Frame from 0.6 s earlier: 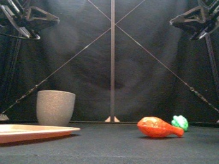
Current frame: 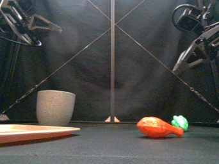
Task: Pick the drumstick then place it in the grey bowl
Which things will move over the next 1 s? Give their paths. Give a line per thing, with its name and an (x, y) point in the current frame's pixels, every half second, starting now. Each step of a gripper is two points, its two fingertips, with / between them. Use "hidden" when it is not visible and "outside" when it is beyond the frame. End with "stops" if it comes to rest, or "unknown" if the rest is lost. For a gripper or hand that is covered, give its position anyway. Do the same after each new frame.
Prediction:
right gripper: (173, 72)/(176, 74) (166, 87)/(169, 89) (165, 127)/(179, 126)

